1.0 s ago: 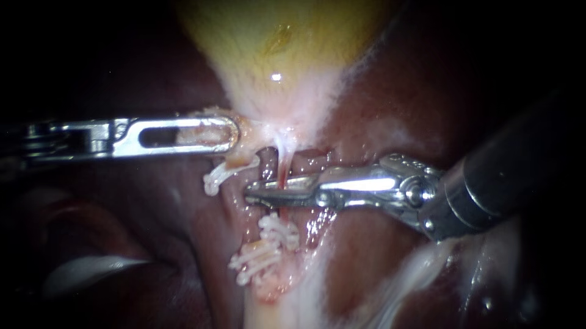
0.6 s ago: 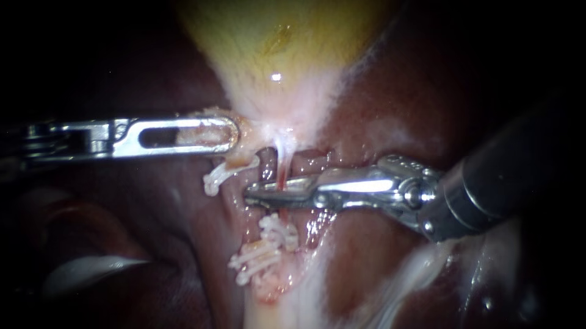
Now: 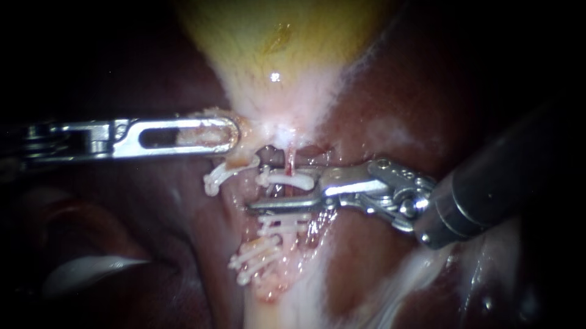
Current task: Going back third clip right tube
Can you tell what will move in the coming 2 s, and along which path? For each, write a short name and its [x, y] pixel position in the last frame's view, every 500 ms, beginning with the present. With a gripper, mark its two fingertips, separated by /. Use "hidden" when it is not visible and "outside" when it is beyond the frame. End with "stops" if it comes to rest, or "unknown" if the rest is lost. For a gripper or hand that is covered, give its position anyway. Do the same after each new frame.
white surgical clip: [229, 175] [229, 175] [227, 175] [233, 178] [248, 176]
left gripper: [238, 135]/[233, 129] [238, 136]/[233, 130] [235, 135]/[231, 129] [246, 138]/[241, 131] [268, 133]/[262, 126]
right gripper: [263, 170]/[248, 208] [295, 160]/[277, 204] [342, 149]/[340, 207] [355, 150]/[353, 209] [357, 153]/[356, 211]

